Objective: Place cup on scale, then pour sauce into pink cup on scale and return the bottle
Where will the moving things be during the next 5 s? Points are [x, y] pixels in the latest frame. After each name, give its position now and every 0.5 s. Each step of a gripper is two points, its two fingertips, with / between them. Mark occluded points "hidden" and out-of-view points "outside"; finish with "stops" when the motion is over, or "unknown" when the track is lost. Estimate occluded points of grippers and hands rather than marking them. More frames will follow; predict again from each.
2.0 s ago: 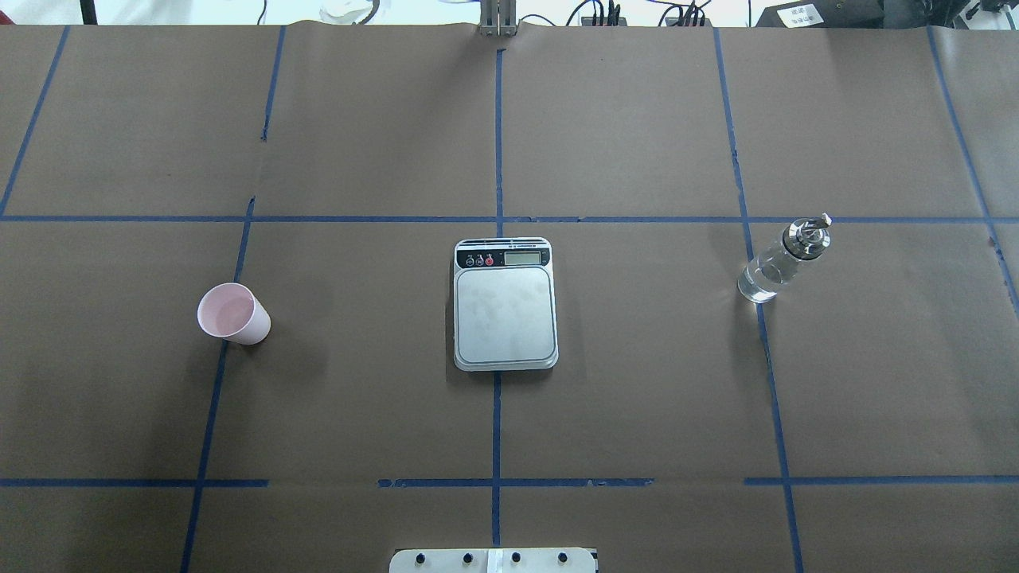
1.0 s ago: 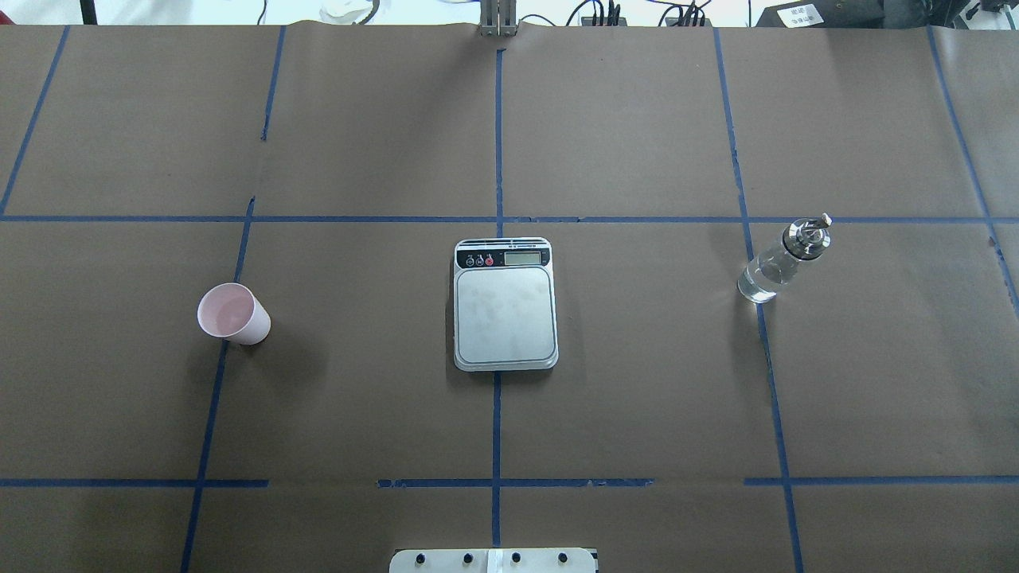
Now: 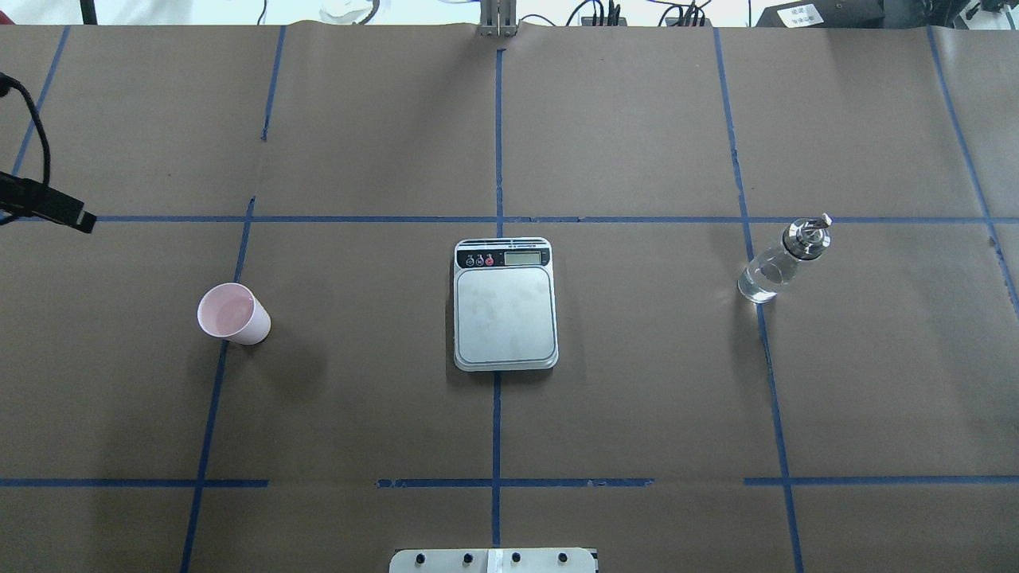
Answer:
pink cup: [234, 314] [234, 314] [234, 314] [234, 314] [234, 314] [232, 315] [237, 311] [283, 286] [374, 263] [450, 271] [511, 277]
robot's left gripper: [22, 207]/[87, 223] [112, 271]/[179, 272] [142, 300]/[207, 302] [167, 308]/[229, 312] [172, 314]/[230, 318] [200, 316]/[213, 317] [207, 315]/[209, 315] [249, 284]/[252, 284] [372, 264]/[374, 264] [467, 287]/[469, 286] [485, 282]/[487, 281]

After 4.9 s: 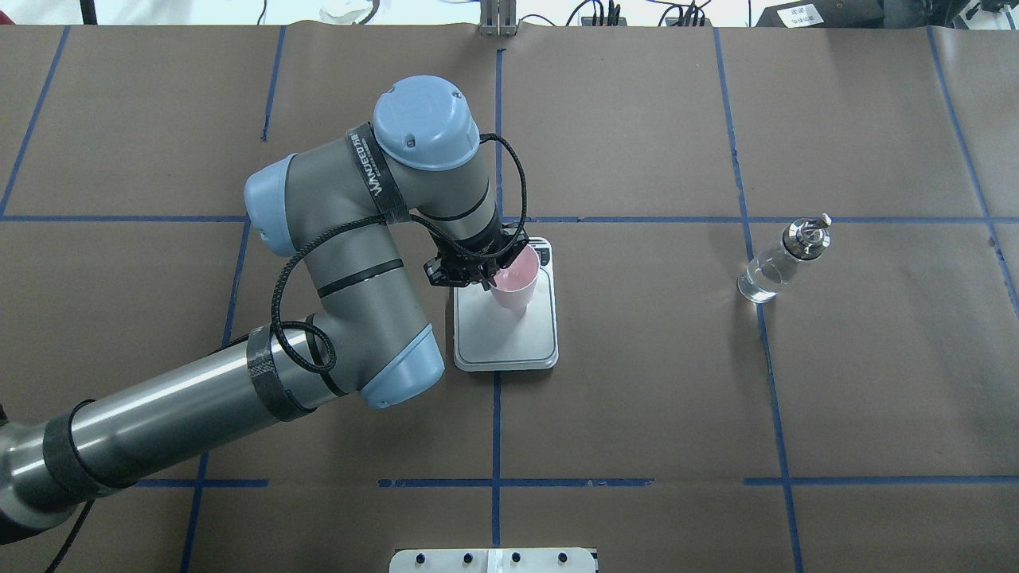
robot's left gripper: [486, 283]/[488, 282] [477, 285]/[479, 284] [457, 294]/[478, 285] [420, 299]/[484, 274] [352, 279]/[422, 268] [258, 196]/[329, 196] [134, 132]/[208, 146] outside/[73, 131] outside/[2, 144] outside outside
robot's right gripper: outside outside outside outside outside [955, 221]/outside [781, 280]/[854, 288] [751, 305]/[819, 306] [789, 288]/[852, 288] [799, 275]/[864, 275] [770, 284]/[835, 283]

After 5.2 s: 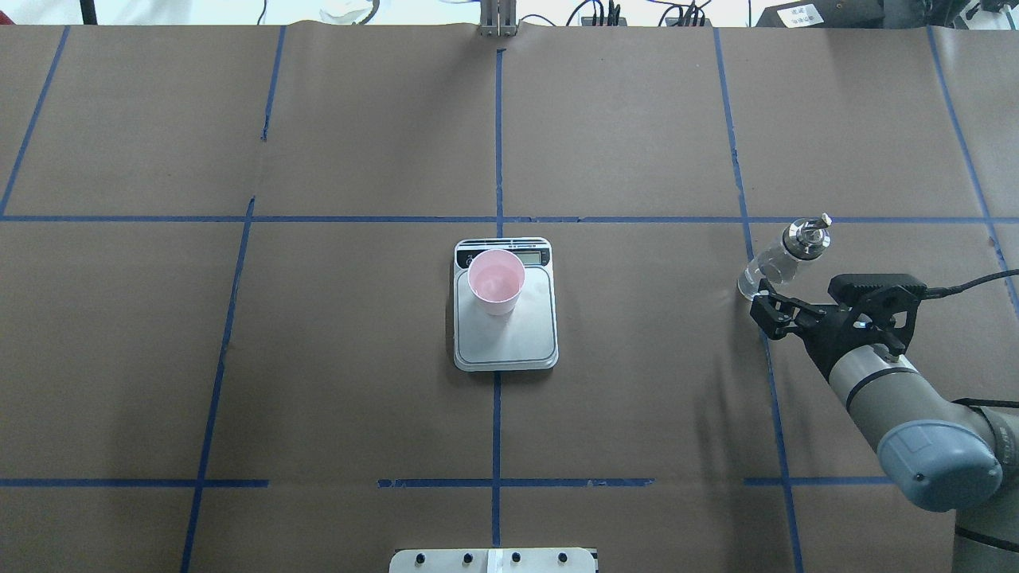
clear glass bottle with metal spout: [782, 263] [782, 263] [782, 263] [782, 263] [782, 263] [782, 263] [782, 263] [782, 258] [782, 246] [771, 224] [759, 200]
robot's right gripper: [763, 283]/[828, 282] [751, 279]/[814, 279] [754, 274]/[817, 274] [746, 274]/[809, 274] [740, 273]/[802, 273] [747, 265]/[809, 265] [745, 260]/[806, 261] [746, 257]/[806, 259] [756, 239]/[800, 240] [745, 211]/[791, 212] [732, 196]/[779, 193]

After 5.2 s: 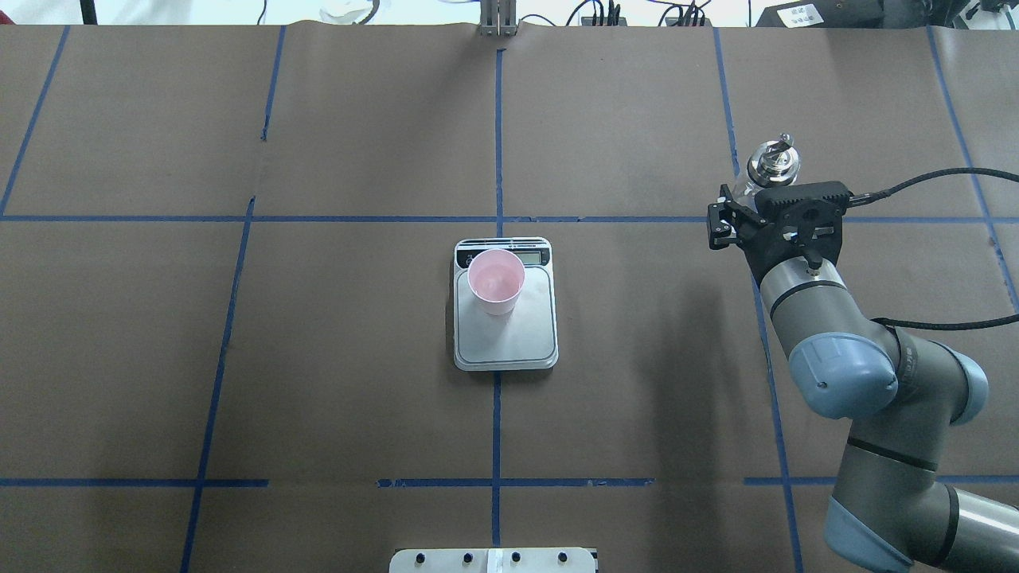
clear glass bottle with metal spout: [755, 191] [715, 195] [676, 198] [637, 206] [619, 216] [621, 208] [623, 197] [622, 187] stops
robot's right gripper: [726, 189]/[774, 184] [716, 183]/[765, 172] [660, 192]/[706, 173] [626, 216]/[661, 187] [611, 219]/[636, 188] [622, 209]/[637, 178] [628, 195]/[632, 164] [630, 182]/[627, 153] [633, 176]/[625, 149] stops

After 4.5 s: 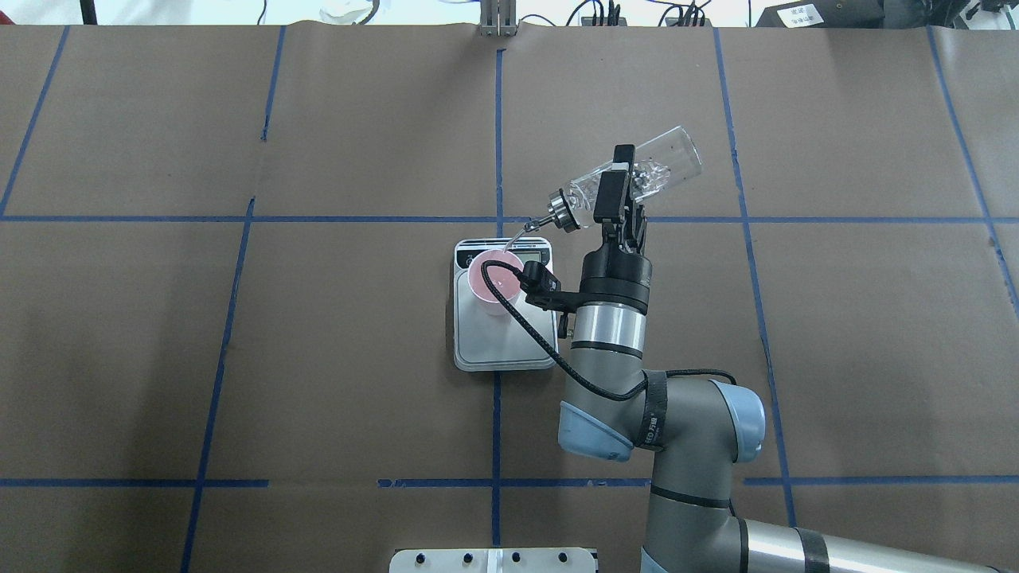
clear glass bottle with metal spout: [623, 178] [617, 182] [612, 187] [609, 194] [604, 203] [608, 213] [634, 217] [660, 221] [707, 225] [760, 219] [769, 232]
robot's right gripper: [635, 172]/[625, 146] [628, 173]/[620, 148] [622, 179]/[620, 152] [613, 188]/[621, 160] [606, 196]/[622, 169] [586, 209]/[619, 184] [585, 212]/[628, 193] [608, 212]/[655, 199] [675, 225]/[721, 217] [726, 218]/[772, 214] [737, 226]/[781, 228]

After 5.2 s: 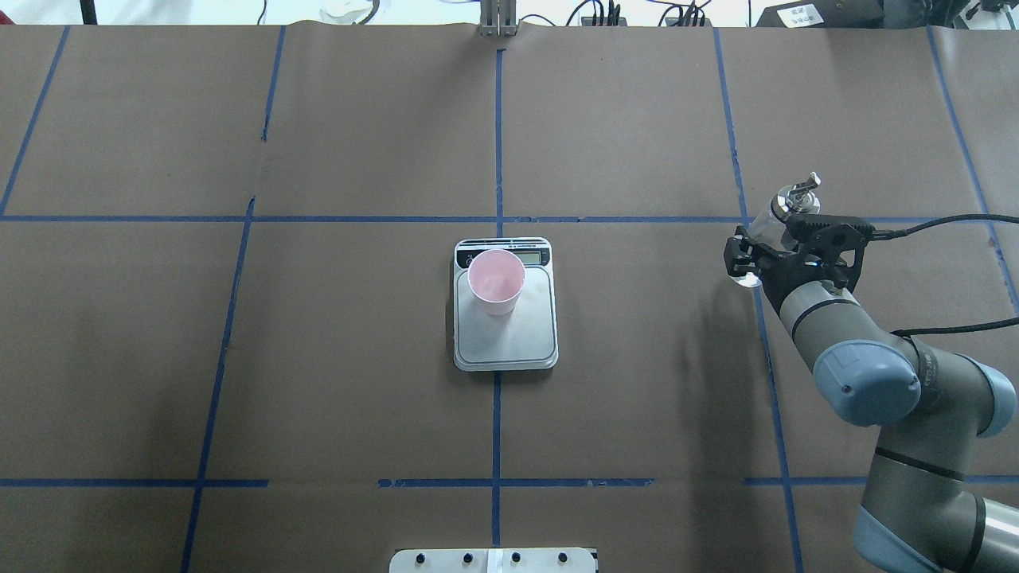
clear glass bottle with metal spout: [772, 237] [775, 241] [775, 242] [775, 243] [775, 244] [775, 244] [773, 247] [772, 251] [772, 251] [773, 254] [775, 259]
robot's right gripper: [740, 230]/[783, 232] [746, 236]/[789, 238] [747, 237]/[790, 239] [747, 238]/[790, 240] [747, 239]/[790, 241] [746, 239]/[789, 241] [745, 240]/[788, 242] [744, 241]/[789, 243] [742, 241]/[792, 244] [739, 244]/[799, 247] [745, 264]/[806, 266]

